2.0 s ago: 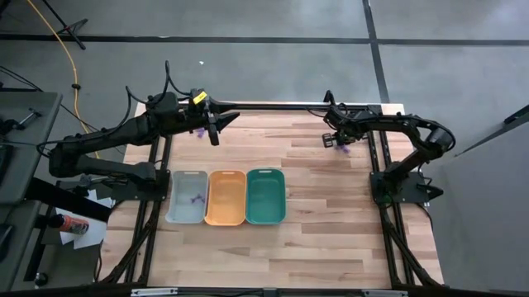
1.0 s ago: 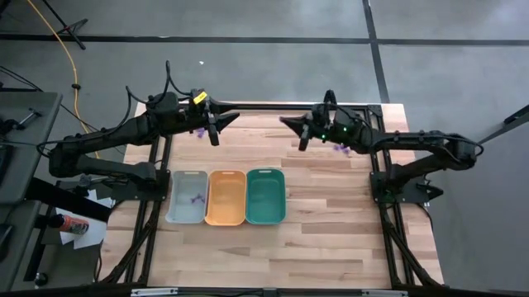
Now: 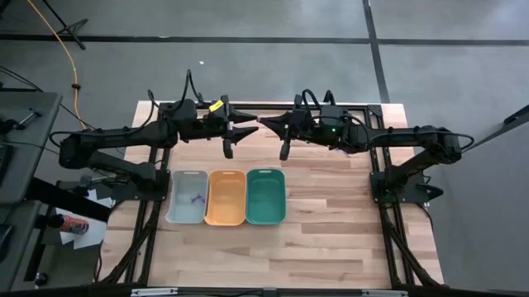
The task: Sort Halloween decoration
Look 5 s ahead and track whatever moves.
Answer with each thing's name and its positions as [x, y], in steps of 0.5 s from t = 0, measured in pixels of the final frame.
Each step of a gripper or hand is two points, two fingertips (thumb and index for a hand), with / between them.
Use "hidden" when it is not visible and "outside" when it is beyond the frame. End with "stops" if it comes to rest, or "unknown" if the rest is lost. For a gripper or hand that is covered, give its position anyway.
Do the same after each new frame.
small purple decoration: [258, 120] [259, 116] [259, 116] [252, 113] [230, 119] hidden hidden hidden hidden hidden hidden
robot's left gripper: [257, 117]/[258, 127] [257, 115]/[258, 121] [259, 117]/[259, 120] [255, 117]/[255, 117] [222, 123]/[222, 123] [194, 166]/[194, 166] [193, 190]/[193, 190] [196, 185]/[196, 185] [195, 186]/[196, 187] [194, 186]/[195, 191] [217, 125]/[221, 133]
robot's right gripper: [262, 119]/[262, 119] [261, 117]/[261, 117] [261, 119]/[261, 119] [263, 118]/[264, 114] [292, 101]/[303, 88] [297, 105]/[308, 93] [300, 107]/[311, 96] [300, 108]/[311, 97] [301, 109]/[311, 97] [301, 109]/[312, 97] [294, 118]/[303, 105]

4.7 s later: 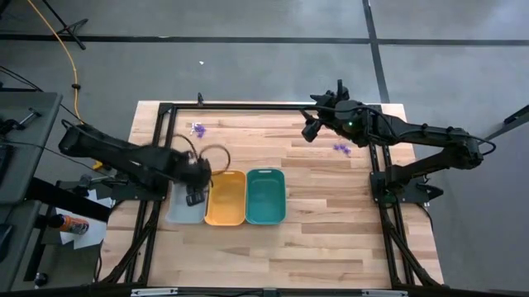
small purple decoration: hidden hidden hidden [345, 134] [345, 134] [345, 134] [345, 134] [345, 134] hidden hidden [270, 128]
robot's left gripper: [202, 175]/[204, 182] [220, 109]/[224, 117] [234, 115]/[237, 122] [233, 114]/[235, 121] [233, 114]/[235, 121] [231, 110]/[234, 118] [230, 108]/[233, 116] [230, 108]/[233, 116] [230, 109]/[233, 116] [231, 110]/[234, 118] [235, 121]/[236, 129]
robot's right gripper: [299, 109]/[310, 97] [292, 121]/[299, 108] [291, 124]/[298, 110] [337, 126]/[350, 122] [341, 131]/[352, 125] [342, 139]/[351, 132] [344, 135]/[348, 132] [345, 134]/[347, 133] [341, 126]/[341, 126] [295, 111]/[295, 111] [272, 128]/[272, 128]

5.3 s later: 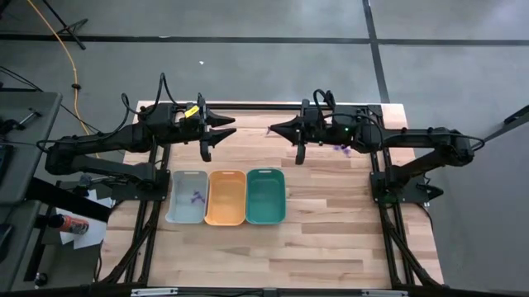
small purple decoration: [269, 130] [262, 117] [256, 112] [252, 112] [251, 113] [251, 113] [251, 113] [251, 113] [250, 112] [247, 109] [227, 130]
robot's left gripper: [235, 121]/[236, 129] [252, 119]/[254, 127] [248, 109]/[251, 117] [248, 109]/[251, 116] [250, 111]/[253, 118] [254, 114]/[254, 115] [252, 111]/[254, 117] [251, 109]/[254, 117] [252, 111]/[252, 112] [249, 107]/[249, 107] [224, 123]/[224, 123]
robot's right gripper: [272, 128]/[272, 128] [262, 115]/[262, 115] [260, 107]/[260, 107] [255, 109]/[255, 109] [255, 110]/[255, 110] [254, 111]/[254, 111] [254, 111]/[254, 111] [254, 111]/[254, 111] [254, 111]/[254, 111] [258, 109]/[260, 106] [292, 106]/[303, 95]

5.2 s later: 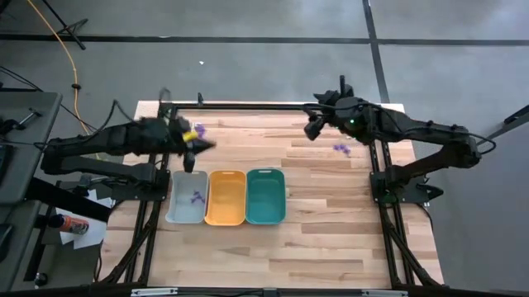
small purple decoration: [215, 145] hidden hidden hidden hidden hidden [190, 206] stops
robot's left gripper: [211, 148]/[211, 148] [189, 184]/[189, 184] [187, 200]/[187, 200] [186, 203]/[186, 204] [188, 201]/[188, 208] [219, 141]/[222, 150] [234, 118]/[236, 127] [212, 110]/[218, 115] [187, 123]/[195, 125] [191, 126]/[198, 129] [193, 126]/[197, 127]
robot's right gripper: [305, 107]/[315, 96] [306, 107]/[316, 97] [309, 111]/[319, 101] [309, 111]/[319, 101] [309, 111]/[319, 101] [308, 113]/[317, 102] [303, 117]/[311, 105] stops

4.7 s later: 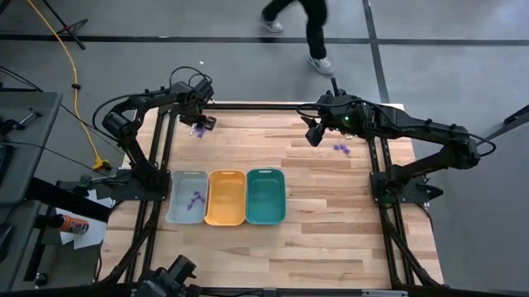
small purple decoration: [198, 130] [198, 130] [198, 130] [198, 130] [198, 130] [198, 130] [198, 128] [200, 124] [221, 96] [225, 116] [226, 132]
passerby's hand: outside [429, 48]/[423, 54] [466, 128]/[458, 133] [474, 239]/[473, 247] outside outside outside outside outside outside outside
robot's left gripper: [191, 126]/[197, 128] [193, 127]/[197, 128] [194, 127]/[198, 128] [194, 125]/[198, 126] [193, 127]/[197, 128] [194, 127]/[196, 127] [194, 128]/[194, 128] [195, 116]/[195, 116] [213, 95]/[213, 95] [220, 115]/[220, 115] [229, 120]/[229, 120]
robot's right gripper: [303, 117]/[311, 106] [303, 117]/[311, 106] [303, 117]/[311, 107] [303, 117]/[311, 107] [303, 117]/[311, 107] [304, 118]/[313, 108] [304, 119]/[313, 108] [304, 119]/[313, 108] [301, 115]/[310, 105] [286, 127]/[288, 114] [285, 128]/[286, 114]

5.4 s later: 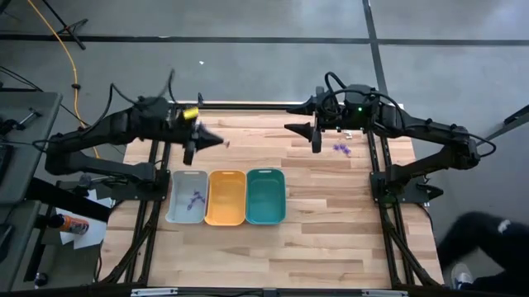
small purple decoration: [226, 144] [200, 170] [195, 180] hidden hidden [191, 190] stops
robot's left gripper: [221, 143]/[221, 143] [196, 181]/[196, 181] [187, 187]/[187, 187] [188, 186]/[188, 187] [205, 162]/[209, 166] [218, 102]/[220, 110] [226, 106]/[228, 114] [222, 104]/[224, 112] [222, 108]/[225, 116] stops
robot's right gripper: [286, 125]/[288, 111] [287, 117]/[291, 105] [280, 122]/[283, 110] [285, 122]/[289, 110] [295, 121]/[298, 108] [299, 118]/[303, 105] [299, 118]/[303, 106] [334, 106]/[346, 104] [347, 128]/[358, 131] [347, 133]/[359, 135] [349, 137]/[356, 137]

